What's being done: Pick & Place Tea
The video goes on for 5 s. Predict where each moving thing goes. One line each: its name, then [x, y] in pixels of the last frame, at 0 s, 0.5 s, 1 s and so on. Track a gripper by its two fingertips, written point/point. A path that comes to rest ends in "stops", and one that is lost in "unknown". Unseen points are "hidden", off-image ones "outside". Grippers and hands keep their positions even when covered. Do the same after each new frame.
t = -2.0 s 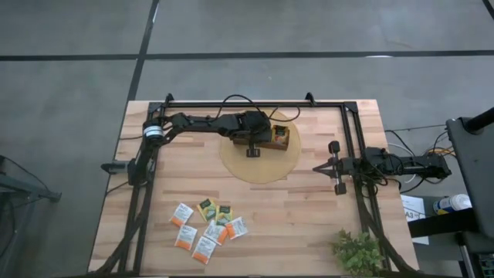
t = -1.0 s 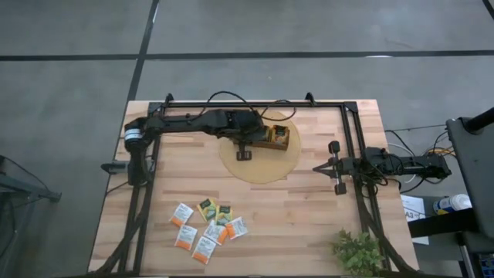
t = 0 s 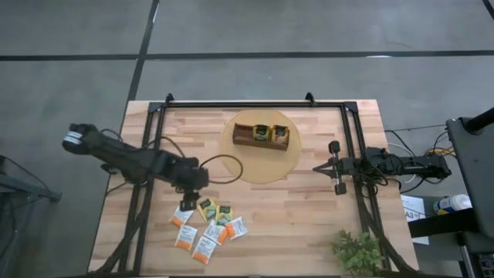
robot's left gripper: [203, 186]/[202, 197] [203, 194]/[206, 204] [205, 196]/[208, 205] [204, 197]/[207, 207] [208, 199]/[210, 207] [209, 202]/[209, 202] [207, 199]/[207, 199] [205, 201]/[207, 206] [205, 198]/[208, 208] [207, 200]/[210, 210] [209, 200]/[212, 210]

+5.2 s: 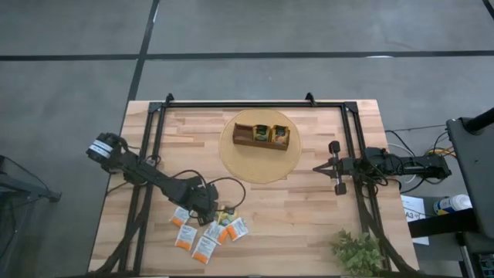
robot's left gripper: [209, 201]/[212, 209] [209, 202]/[209, 203] [218, 173]/[218, 173] [234, 156]/[234, 156] [252, 140]/[252, 140] [263, 131]/[263, 131] [265, 130]/[265, 130] [262, 130]/[262, 130] stops

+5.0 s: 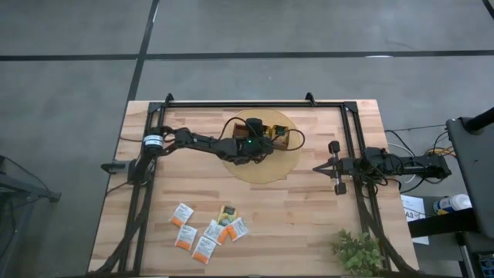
robot's left gripper: [262, 128]/[262, 132] [261, 127]/[262, 133] [260, 124]/[261, 133] [263, 126]/[263, 135] [262, 127]/[263, 136] [258, 122]/[259, 132] [240, 148]/[242, 160] [228, 191]/[226, 203] [226, 207]/[222, 218] [231, 202]/[227, 213] [234, 206]/[229, 217]

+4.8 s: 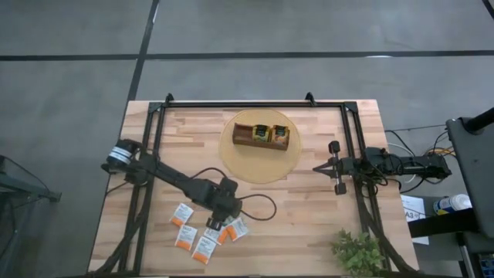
yellow-green tea bag: [227, 215] [228, 216] hidden hidden hidden [262, 138] [263, 136] stops
robot's left gripper: [234, 204]/[230, 215] [235, 209]/[233, 215] [236, 198]/[236, 198] [249, 158]/[249, 158] [255, 138]/[255, 138] [263, 129]/[263, 129] [261, 128]/[261, 128] [261, 129]/[261, 129] stops

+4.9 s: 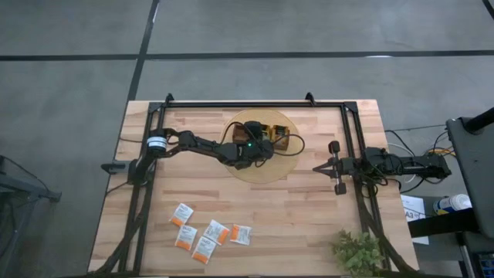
robot's left gripper: [261, 126]/[262, 132] [261, 129]/[262, 136] [257, 131]/[258, 137] [242, 145]/[245, 153] [226, 189]/[226, 198] [205, 209]/[205, 219] [188, 203]/[185, 211] [189, 210]/[185, 217] stops

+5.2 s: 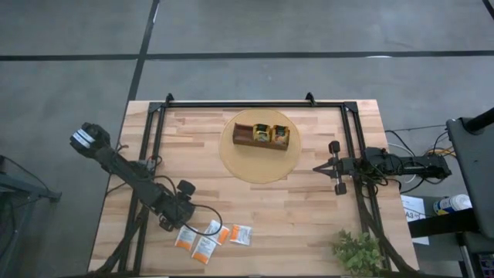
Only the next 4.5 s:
white and orange tea bag: hidden hidden hidden [201, 189] [220, 160] [235, 139] [245, 126] stops
robot's left gripper: [192, 208]/[188, 216] [190, 211]/[188, 216] [190, 210]/[190, 210] [207, 179]/[207, 179] [224, 148]/[224, 148] [236, 131]/[236, 131] [245, 118]/[245, 118] [246, 116]/[246, 116] [246, 117]/[246, 117] [247, 118]/[247, 120]

